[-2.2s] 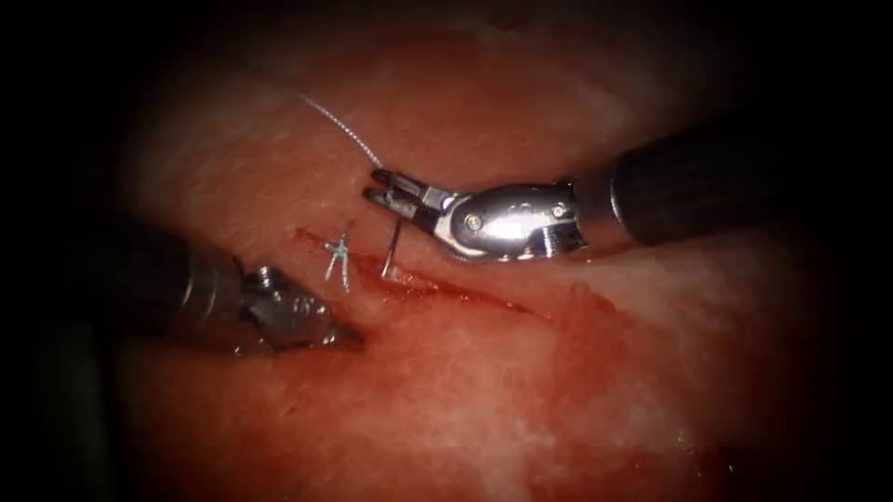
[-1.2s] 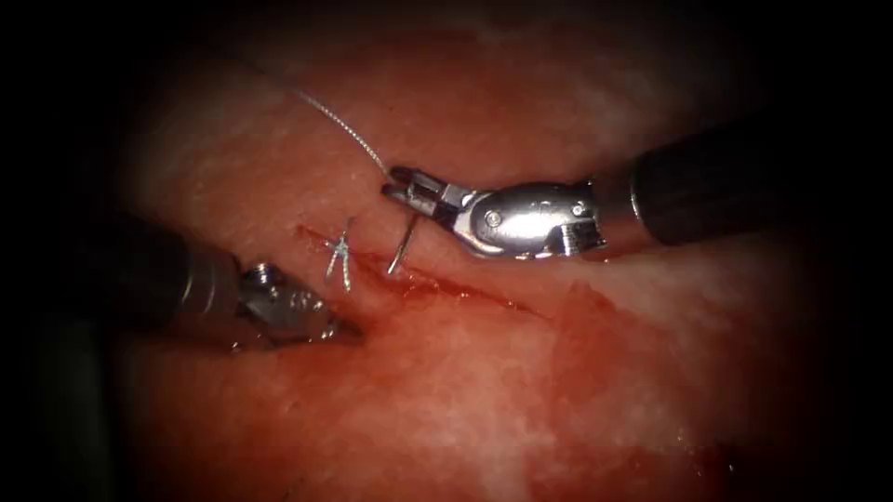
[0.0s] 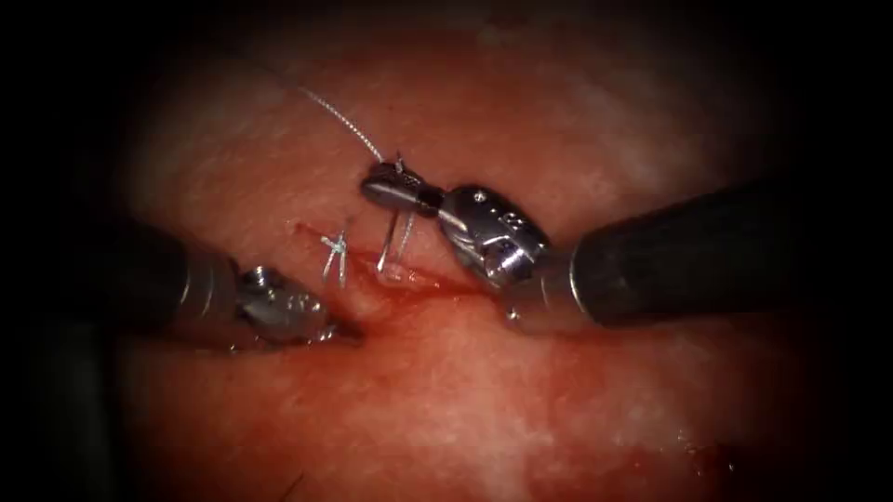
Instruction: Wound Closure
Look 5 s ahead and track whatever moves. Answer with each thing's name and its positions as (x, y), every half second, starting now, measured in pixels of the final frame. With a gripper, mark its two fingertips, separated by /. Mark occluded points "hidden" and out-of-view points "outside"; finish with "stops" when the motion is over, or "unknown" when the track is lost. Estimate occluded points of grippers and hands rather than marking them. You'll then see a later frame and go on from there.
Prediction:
curved suture needle: (391, 229) (375, 252) (360, 275) (359, 279) (359, 284) (368, 281) (380, 277) (374, 298) (364, 325) (355, 346) (347, 368)
long braided suture thread: (306, 100) (313, 106) (321, 112) (321, 112) (321, 112) (322, 112) (323, 112) (331, 119) (337, 125) (333, 124) (329, 123)
left gripper: (363, 333)/(360, 342) (359, 336)/(356, 344) (356, 339)/(353, 346) (332, 329)/(329, 336) (308, 319)/(305, 327) (333, 310)/(331, 324) (372, 303)/(369, 322) (375, 320)/(369, 337) (368, 344)/(359, 358) (359, 369)/(348, 387) (350, 394)/(337, 415)
right gripper: (371, 167)/(361, 185) (359, 201)/(350, 218) (346, 236)/(339, 250) (355, 229)/(346, 257) (364, 223)/(353, 265) (382, 221)/(372, 267) (402, 219)/(395, 269) (407, 220)/(400, 270) (404, 224)/(396, 275) (386, 242)/(377, 298) (368, 259)/(357, 320)

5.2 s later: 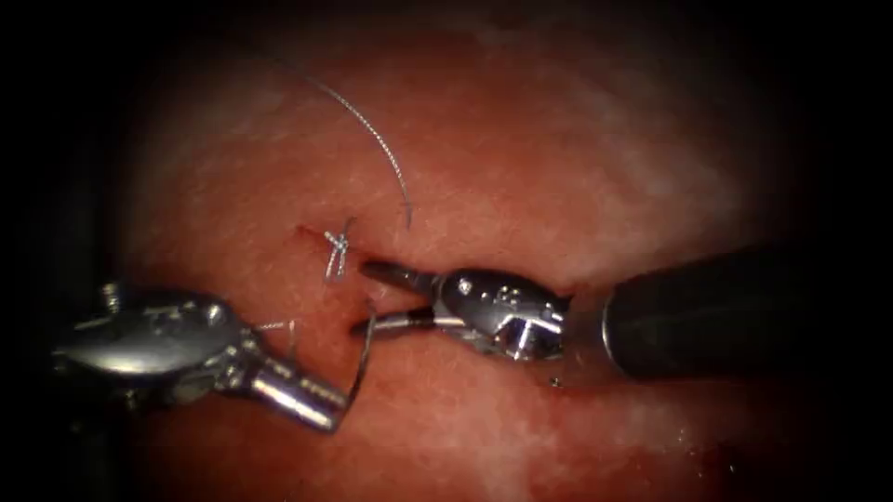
curved suture needle: (343, 376) (328, 377) (297, 347) (267, 314) (226, 275) (169, 215) hidden hidden hidden hidden hidden
long braided suture thread: (328, 123) (328, 123) (328, 124) (328, 132) (320, 137) (298, 137) (289, 158) (280, 178) (270, 199) (285, 160) (293, 139)
left gripper: (346, 404)/(332, 427) (340, 424)/(328, 454) (319, 416)/(309, 455) (285, 396)/(275, 439) (233, 351)/(225, 392) (168, 261)/(160, 293) (158, 232)/(153, 261) (148, 203)/(145, 228) (139, 181)/(139, 203) stops
right gripper: (361, 266)/(349, 329) (365, 264)/(353, 325) (367, 265)/(353, 327) (363, 291)/(354, 329) (350, 318)/(342, 351) (323, 324)/(306, 403) (314, 350)/(301, 405) (305, 376)/(297, 407) (285, 406)/(280, 420) (340, 334)/(326, 388) (374, 281)/(354, 350)

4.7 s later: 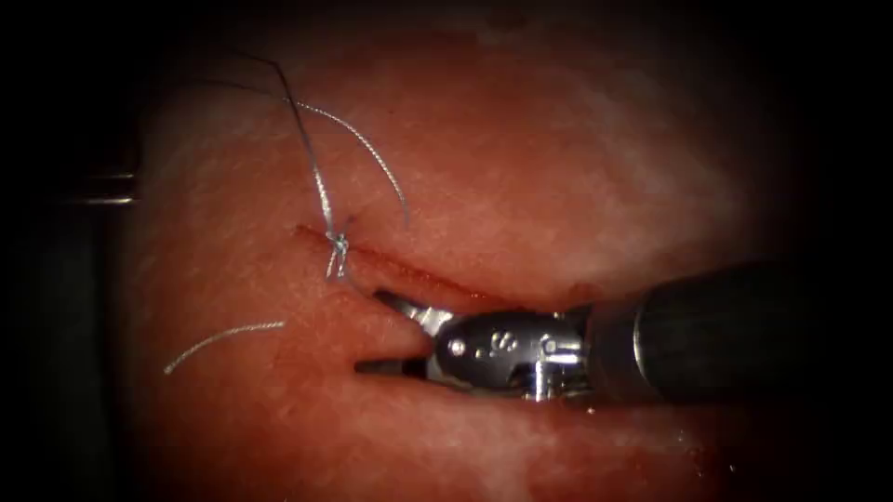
long braided suture thread: (293, 139) (293, 139) (303, 146) (294, 157) (285, 168) (293, 174) (303, 205) (293, 245) (305, 235) (315, 226) (349, 213)
left gripper: (134, 177)/(133, 199) (142, 177)/(141, 199) (145, 179)/(142, 201) (142, 176)/(140, 199) (140, 174)/(138, 197) (135, 171)/(133, 194) (132, 169)/(129, 190) (128, 166)/(126, 187) stops
right gripper: (374, 293)/(354, 367) (374, 273)/(353, 339) (360, 328)/(357, 337) (366, 306)/(356, 339) (373, 285)/(355, 341) (370, 288)/(354, 334) (321, 376)/(317, 387) (287, 430)/(277, 475) (343, 328)/(321, 412) (369, 283)/(353, 330) (337, 358)/(333, 370)

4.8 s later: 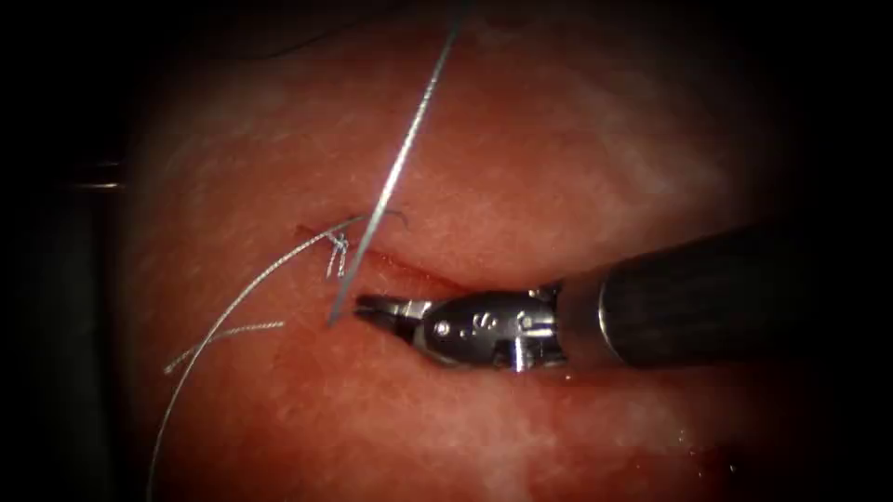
long braided suture thread: (328, 216) (381, 209) (502, 202) (527, 206) (548, 210) (549, 220) (544, 252) (541, 271) (539, 282) (543, 290) (537, 300)
left gripper: (123, 163)/(121, 184) (123, 165)/(121, 185) (123, 165)/(121, 185) (124, 165)/(123, 185) (127, 165)/(126, 186) (136, 167)/(134, 188) (141, 169)/(140, 190) (142, 170)/(140, 191) (143, 171)/(142, 192) (149, 173)/(147, 194) (221, 176)/(220, 199)
right gripper: (357, 300)/(353, 312) (307, 445)/(303, 456) (289, 435)/(285, 445) (329, 351)/(317, 394) (360, 291)/(345, 349) (344, 338)/(339, 349) (299, 410)/(294, 423) (280, 442)/(275, 456) outside outside outside

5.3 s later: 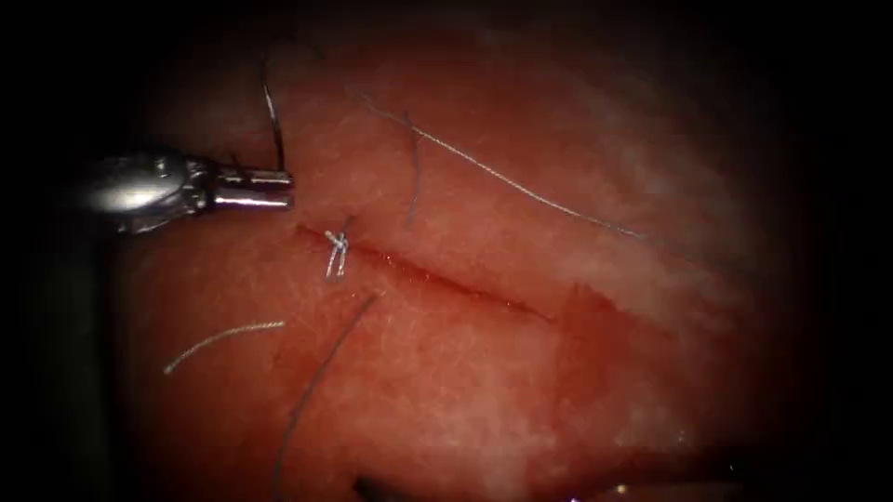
curved suture needle: (275, 134) (325, 102) (324, 120) stops
long braided suture thread: (530, 307) (565, 307) (579, 286) (579, 276) (579, 271) (580, 268) (582, 267) (585, 263) (577, 259) (556, 258) (538, 248)
left gripper: (292, 179)/(292, 202) (349, 135)/(347, 153) (320, 100)/(324, 153) (174, 91)/(180, 158) (290, 261)/(306, 380) (399, 354)/(422, 494) (455, 363)/(484, 499) (479, 381)/(496, 459) (463, 401)/(462, 423) (415, 413)/(410, 434) (374, 408)/(367, 429)
right gripper: (356, 482)/(349, 500) (498, 434)/(481, 500) (493, 439)/(477, 500) (484, 441)/(470, 500) (480, 436)/(466, 500) (476, 433)/(463, 500) (473, 431)/(459, 500) (466, 426)/(452, 500) (435, 383)/(419, 466) (370, 288)/(350, 380) (291, 274)/(280, 366)

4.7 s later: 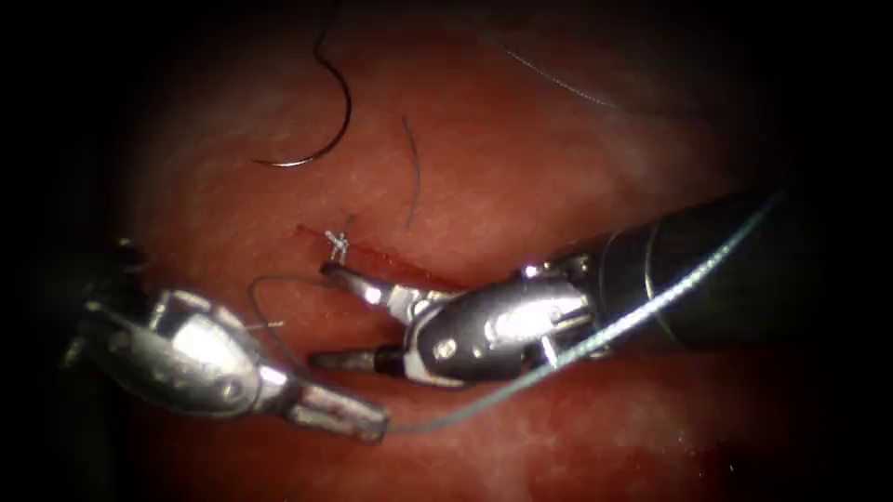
long braided suture thread: (544, 254) (534, 244) (524, 235) (520, 231) (526, 225) (529, 220) (527, 219) (527, 219) (527, 219) (524, 213) (435, 197)
left gripper: (388, 416)/(381, 436) (364, 403)/(357, 424) (353, 401)/(346, 423) (327, 396)/(320, 418) (311, 328)/(304, 419) (316, 255)/(328, 421) (360, 262)/(389, 415) (388, 268)/(417, 368) (383, 280)/(416, 374) (367, 294)/(373, 331) (194, 233)/(197, 252)
right gripper: (324, 266)/(307, 360) (269, 279)/(262, 371) (238, 276)/(240, 367) (238, 307)/(241, 360) (274, 331)/(272, 346) (288, 327)/(287, 339) (292, 325)/(290, 337) (295, 326)/(293, 338) (297, 325)/(295, 338) (302, 329)/(300, 342) (371, 357)/(368, 371)

